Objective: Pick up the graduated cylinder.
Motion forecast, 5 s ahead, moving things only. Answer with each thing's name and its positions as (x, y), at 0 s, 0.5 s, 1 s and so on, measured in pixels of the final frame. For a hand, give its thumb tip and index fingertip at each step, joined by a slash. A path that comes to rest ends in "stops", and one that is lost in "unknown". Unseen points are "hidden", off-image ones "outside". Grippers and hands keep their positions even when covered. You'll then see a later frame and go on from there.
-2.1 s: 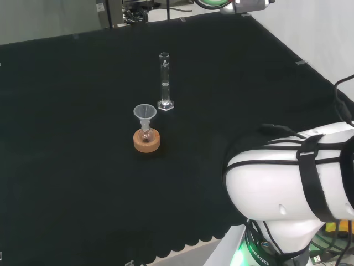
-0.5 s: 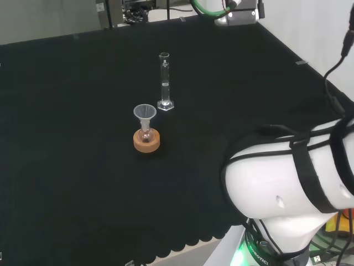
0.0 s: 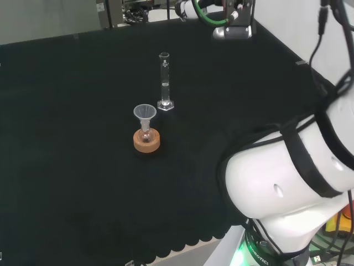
robot hand: (177, 8)/(187, 1) (173, 30)/(182, 12) (175, 43)/(183, 21) (180, 31)/(188, 11) (180, 32)/(190, 12) (174, 65)/(181, 43) (169, 78)/(175, 56) (167, 80)/(171, 58) (165, 81)/(168, 59) (164, 83)/(165, 62) (163, 84)/(164, 65)

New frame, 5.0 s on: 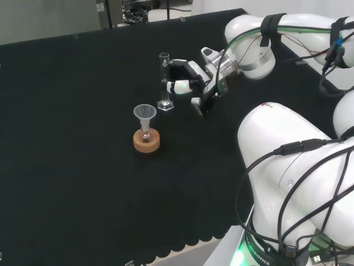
glass graduated cylinder: (165, 82) (165, 82) (165, 82) (165, 82) (165, 82) (165, 82) (165, 82) (165, 82) (165, 82) (167, 80) (169, 76)
robot hand: (163, 84)/(164, 65) (161, 84)/(161, 65) (162, 84)/(161, 65) (162, 85)/(161, 66) (162, 85)/(161, 67) (161, 85)/(160, 67) (158, 85)/(155, 69) (160, 85)/(158, 70) (160, 84)/(157, 74) (160, 81)/(158, 74) (162, 78)/(160, 73)

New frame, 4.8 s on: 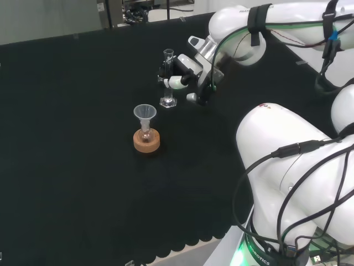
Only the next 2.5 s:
glass graduated cylinder: (168, 79) (170, 71) (172, 69) (178, 71) (186, 79) (195, 89)
robot hand: (160, 80)/(159, 74) (163, 75)/(162, 71) (165, 74)/(163, 69) (171, 77)/(169, 72) (178, 86)/(176, 80) (186, 96)/(183, 89)

